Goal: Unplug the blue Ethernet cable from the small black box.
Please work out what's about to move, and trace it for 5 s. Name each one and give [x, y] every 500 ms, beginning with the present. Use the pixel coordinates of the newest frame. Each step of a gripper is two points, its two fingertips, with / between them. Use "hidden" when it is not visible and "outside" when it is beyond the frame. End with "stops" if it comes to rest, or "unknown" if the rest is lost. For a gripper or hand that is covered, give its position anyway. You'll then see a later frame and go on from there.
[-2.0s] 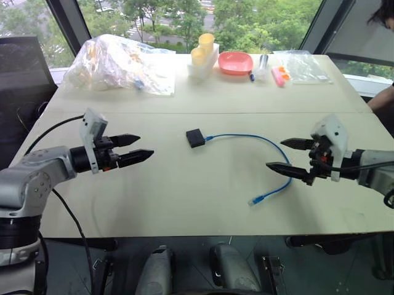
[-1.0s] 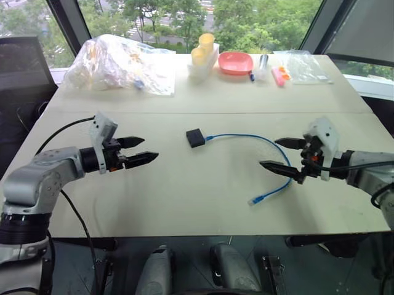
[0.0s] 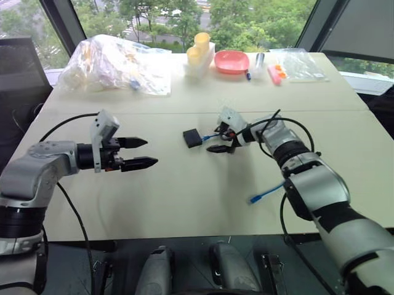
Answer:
small black box: [192, 138] [189, 136] [193, 125] [198, 100] [195, 94] [191, 104] [191, 108] [190, 118] [192, 128] [198, 126] [199, 124]
blue Ethernet cable: [270, 143] [267, 146] [269, 146] [273, 143] [271, 139] [271, 143] [271, 144] [272, 147] [276, 152] [282, 154] [281, 154]
left gripper: [148, 143]/[158, 160] [147, 142]/[161, 159] [150, 132]/[164, 147] [174, 96]/[188, 105] [193, 98]/[203, 107] [196, 108]/[202, 114] [197, 112]/[201, 116] [195, 121]/[198, 126] [197, 131]/[198, 137] [203, 130]/[203, 136] [203, 128]/[204, 134]
right gripper: [214, 130]/[206, 149] [200, 140]/[198, 145] [205, 130]/[203, 134] [211, 105]/[209, 109] [210, 98]/[209, 103] [206, 107]/[206, 112] [207, 110]/[206, 117] [221, 104]/[215, 126] [229, 110]/[219, 130] [217, 121]/[210, 142] [212, 122]/[203, 140]

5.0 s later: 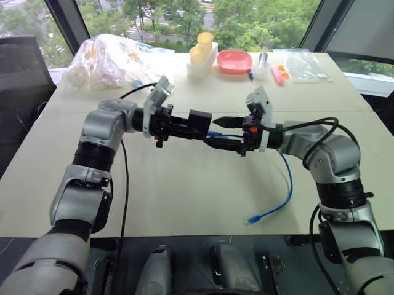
small black box: [199, 124] [198, 125] [198, 125] [197, 127] [199, 120] [199, 124] [199, 127] [197, 125] [197, 125] [198, 120] [184, 113]
blue Ethernet cable: [281, 154] [280, 154] [280, 154] [280, 154] [278, 153] [280, 154] [280, 154] [283, 160] [281, 162] [280, 160] [268, 155]
left gripper: [203, 128]/[204, 134] [202, 129]/[203, 135] [202, 129]/[203, 135] [201, 130]/[202, 136] [203, 124]/[204, 129] [203, 127]/[204, 133] [203, 131]/[204, 137] [201, 128]/[203, 134] [201, 128]/[203, 134] [202, 124]/[203, 130] [190, 116]/[191, 122]
right gripper: [212, 122]/[203, 140] [212, 120]/[203, 140] [213, 120]/[203, 140] [217, 120]/[207, 139] [217, 124]/[207, 143] [216, 121]/[206, 140] [215, 121]/[206, 140] [207, 130]/[205, 135] [207, 130]/[205, 135] [209, 126]/[207, 130] [232, 125]/[223, 137]

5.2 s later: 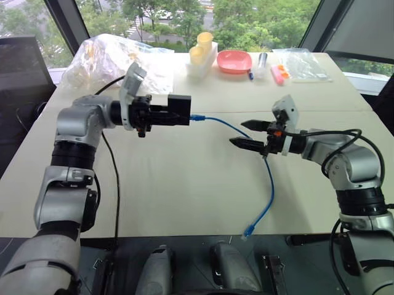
small black box: [179, 109] [185, 113] [191, 117] [194, 118] [194, 118] [194, 118] [193, 117] [192, 116] [185, 121] [177, 125] [170, 133]
blue Ethernet cable: [263, 154] [267, 156] [273, 158] [275, 159] [274, 160] [274, 160] [273, 160] [272, 161] [280, 168] [289, 176] [295, 181]
left gripper: [185, 113]/[187, 119] [191, 117]/[192, 122] [197, 120]/[198, 126] [199, 122]/[201, 127] [199, 122]/[200, 127] [199, 122]/[200, 127] [199, 121]/[200, 126] [198, 120]/[199, 125] [188, 122]/[192, 127] [177, 125]/[184, 130] [169, 132]/[179, 137]
right gripper: [241, 124]/[229, 140] [229, 121]/[218, 137] [216, 120]/[207, 136] [210, 119]/[202, 135] [210, 120]/[202, 133] [210, 119]/[203, 131] [209, 119]/[203, 127] [206, 122]/[202, 126] [220, 123]/[211, 127] [235, 123]/[220, 128] [245, 129]/[227, 133]

